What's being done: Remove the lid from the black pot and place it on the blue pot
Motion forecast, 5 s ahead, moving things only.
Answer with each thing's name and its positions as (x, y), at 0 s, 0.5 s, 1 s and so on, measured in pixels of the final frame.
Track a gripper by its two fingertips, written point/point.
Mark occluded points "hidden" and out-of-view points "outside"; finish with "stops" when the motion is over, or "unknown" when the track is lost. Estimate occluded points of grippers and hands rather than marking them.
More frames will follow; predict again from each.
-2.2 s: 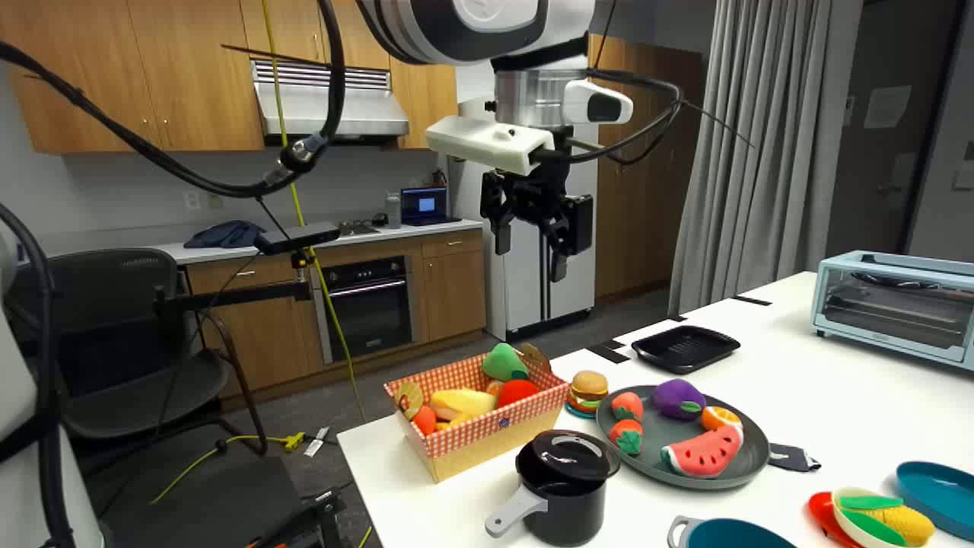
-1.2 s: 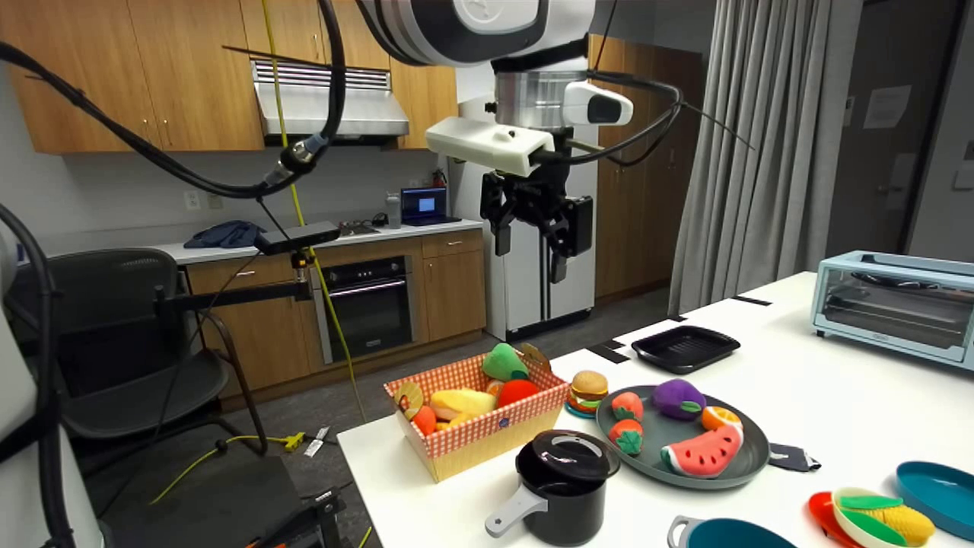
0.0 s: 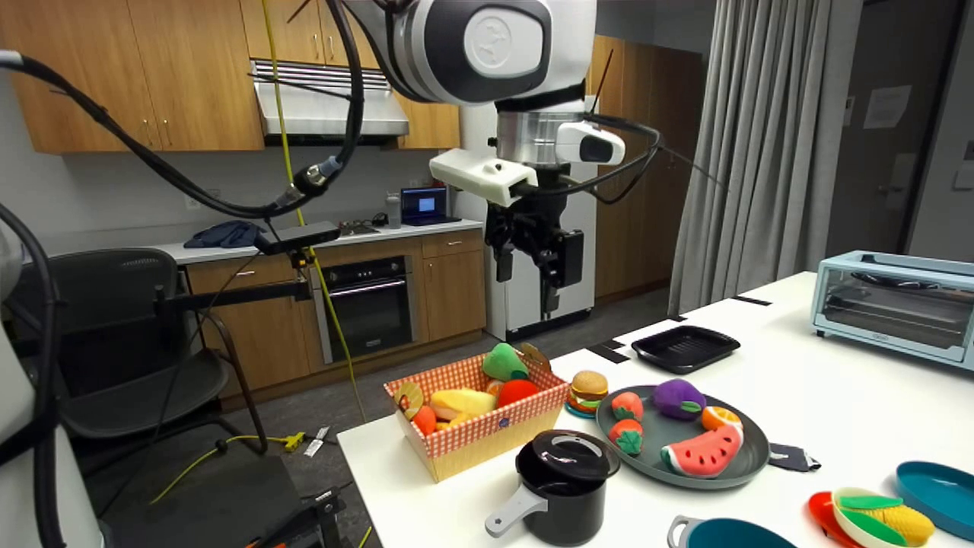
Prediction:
glass pot lid: (575, 454) (575, 454) (575, 454) (575, 454) (575, 454) (575, 454) (575, 454) (577, 453) (584, 452) (611, 455) (680, 467)
gripper: (548, 308)/(505, 281) (550, 345)/(522, 317) (567, 362)/(555, 337) (571, 388)/(576, 363) (565, 417)/(581, 390) (564, 441)/(582, 414) (561, 455)/(578, 429) (572, 447)/(580, 435) (578, 443)/(580, 439) (592, 437)/(595, 433) (654, 419)/(657, 414)

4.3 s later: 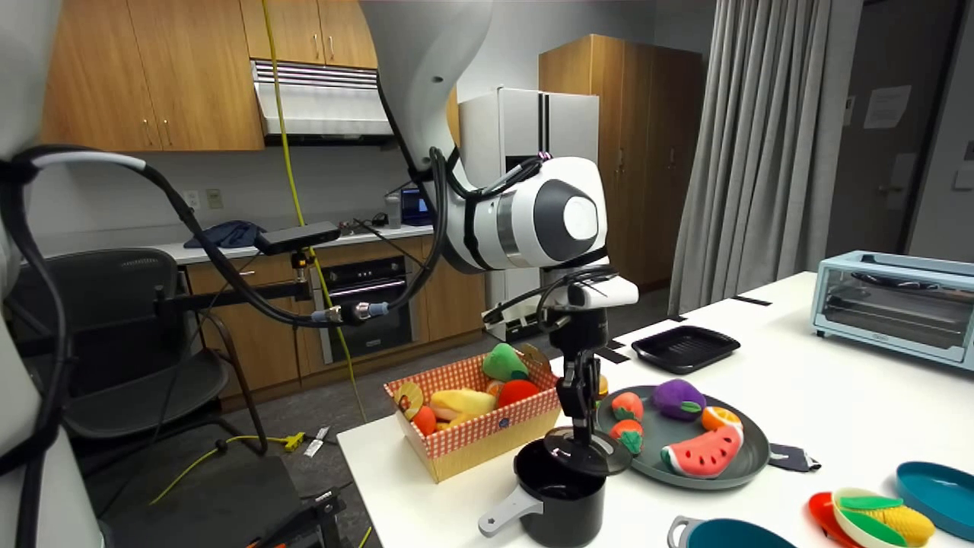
glass pot lid: (587, 451) (657, 463) (727, 476) (783, 492) (773, 517) (757, 533) (753, 542) (752, 545) (758, 543) stops
gripper: (583, 441)/(586, 436) (629, 423)/(632, 418) (711, 430)/(713, 424) (771, 477)/(775, 470) (764, 506)/(769, 499) (752, 537)/(757, 529) (755, 543)/(760, 535) outside/(765, 546) outside/(767, 543) (763, 538)/(767, 531) (763, 539)/(767, 531)

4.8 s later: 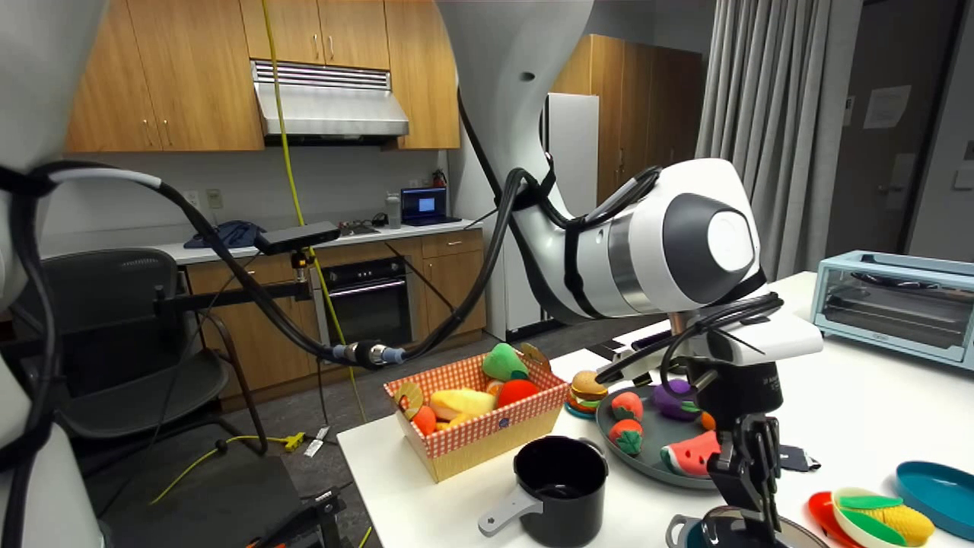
glass pot lid: (764, 539) (763, 542) (762, 545) (759, 546) (752, 546) (745, 546) stops
gripper: (763, 539)/(767, 531) (764, 538)/(769, 531) (769, 546)/(774, 539) outside/(764, 546) outside outside/(748, 539) outside/(749, 518) (660, 499)/(688, 463) (616, 433)/(630, 409) (622, 412)/(610, 389) (619, 386)/(594, 371)

